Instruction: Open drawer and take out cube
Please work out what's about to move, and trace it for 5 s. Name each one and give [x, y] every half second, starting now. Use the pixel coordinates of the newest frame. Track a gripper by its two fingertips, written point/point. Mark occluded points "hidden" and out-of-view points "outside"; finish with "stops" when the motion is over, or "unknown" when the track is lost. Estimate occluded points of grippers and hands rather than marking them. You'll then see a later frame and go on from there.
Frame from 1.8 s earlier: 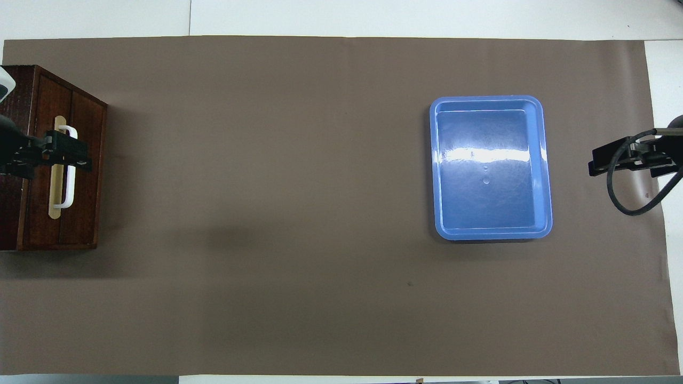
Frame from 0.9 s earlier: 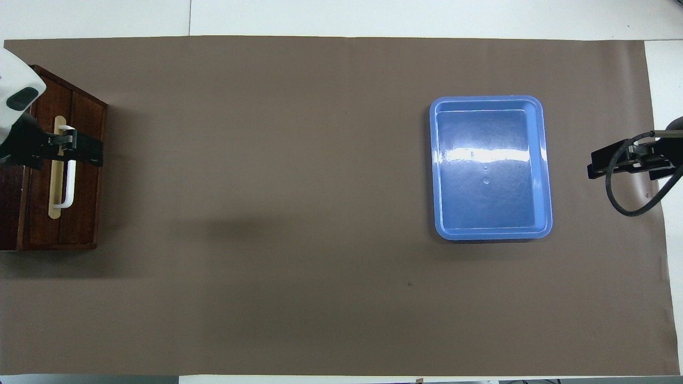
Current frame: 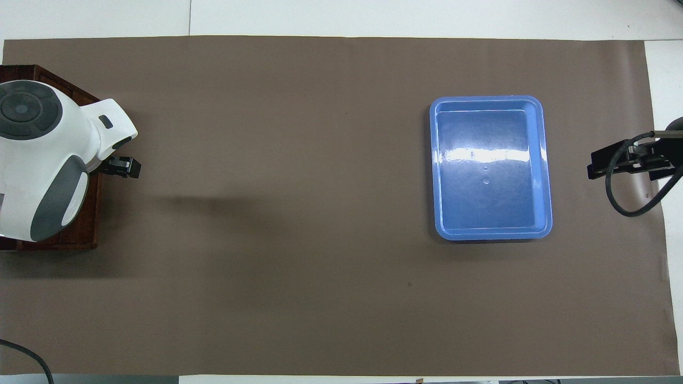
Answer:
wooden drawer with white handle: [51, 162] [51, 162] [51, 162] [51, 162] [59, 161] [74, 161] [83, 161] stops
yellow cube: hidden hidden hidden hidden [49, 160] [69, 160] [86, 161] stops
robot's left gripper: [124, 170]/[72, 161] [112, 169]/[62, 161] [116, 169]/[67, 161] [118, 171]/[70, 163] [136, 165]/[90, 158] [174, 164]/[129, 154] [189, 166]/[145, 156] [180, 138]/[130, 133] [106, 110]/[61, 136] [59, 104]/[47, 151] [45, 126]/[49, 172]
robot's right gripper: [650, 173]/[592, 172] [650, 173]/[592, 172] [650, 173]/[592, 172] [650, 173]/[592, 172] [650, 173]/[592, 172] [650, 173]/[592, 172] [650, 173]/[592, 172] [650, 173]/[592, 172] [650, 173]/[592, 172] [667, 175]/[609, 171] [666, 169]/[608, 165]

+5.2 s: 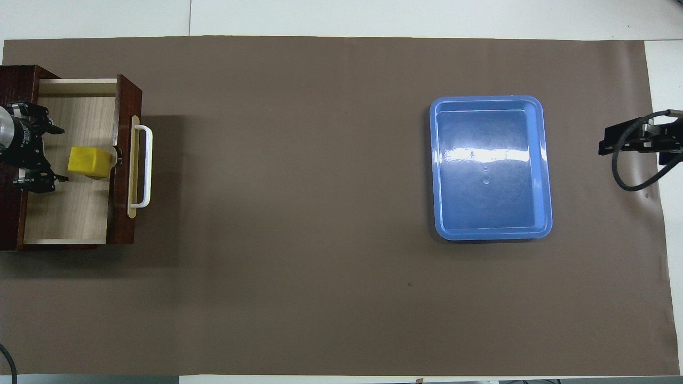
yellow cube: [90, 161] [90, 161] [90, 161] [88, 161] [70, 134] [150, 132] [213, 142] [250, 144] stops
robot's left gripper: [55, 131]/[60, 175] [70, 138]/[75, 181] [80, 141]/[84, 184] [82, 149]/[85, 174] [63, 120]/[65, 148] [146, 118]/[150, 147] [237, 140]/[241, 167] [242, 131]/[248, 157] stops
robot's right gripper: [660, 158]/[603, 149] [583, 157]/[538, 131] [520, 157]/[492, 116] [424, 151]/[412, 104] [365, 150]/[355, 105] [341, 138]/[336, 92] [319, 151]/[313, 105] [320, 161]/[312, 117] [316, 158]/[307, 114] [302, 167]/[292, 125] [296, 166]/[286, 123]

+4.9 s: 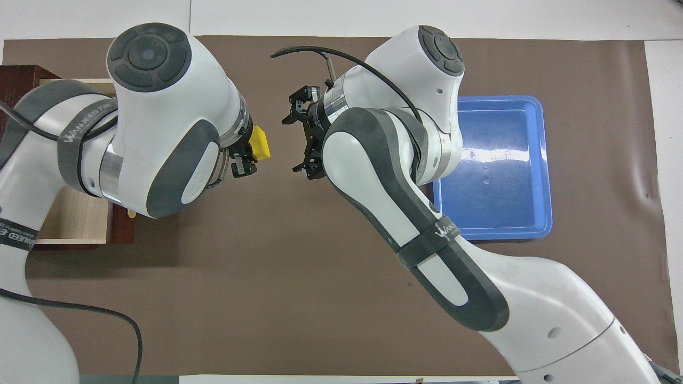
yellow cube: [252, 144] [252, 144] [255, 144] [255, 144] [255, 142] [254, 141] [254, 141] [256, 137] [278, 119] [316, 107] [396, 109]
robot's left gripper: [244, 132]/[250, 158] [245, 132]/[251, 158] [246, 132]/[252, 159] [246, 132]/[252, 159] [246, 132]/[252, 159] [244, 131]/[251, 157] [244, 130]/[251, 158] [241, 121]/[252, 166] [202, 119]/[211, 163] [149, 122]/[151, 165] [124, 130]/[123, 173]
robot's right gripper: [297, 166]/[287, 123] [290, 155]/[280, 111] [272, 159]/[264, 117] [266, 160]/[259, 118] [264, 157]/[258, 123] [263, 156]/[258, 130] [262, 156]/[257, 129] [261, 154]/[256, 128] [266, 150]/[261, 124] [319, 112]/[316, 85] [405, 122]/[402, 97]

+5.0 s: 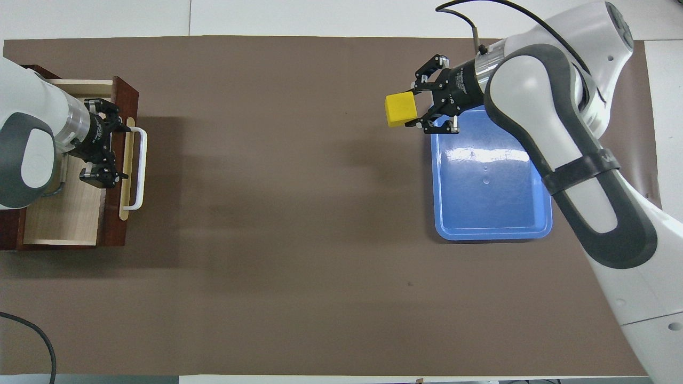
wooden drawer with white handle: [81, 161] [62, 162] [52, 162] stops
yellow cube: [401, 109] [469, 137] [483, 157] [489, 173] stops
robot's left gripper: [123, 130]/[122, 173] [77, 132]/[73, 175] [51, 136]/[47, 179] [48, 136]/[43, 180] [49, 136]/[29, 183] [78, 161]/[34, 199] [98, 178]/[43, 195] [98, 183]/[43, 190] [99, 185]/[44, 190] [92, 181]/[36, 185] [92, 181]/[36, 185]
robot's right gripper: [410, 123]/[407, 99] [471, 148]/[469, 125] [484, 169]/[483, 147] [490, 184]/[489, 162] [489, 186]/[488, 165] [489, 189]/[486, 161] [494, 180]/[492, 146] [537, 187]/[522, 143] [580, 192]/[542, 154] [628, 193]/[570, 185] [635, 189]/[578, 189]

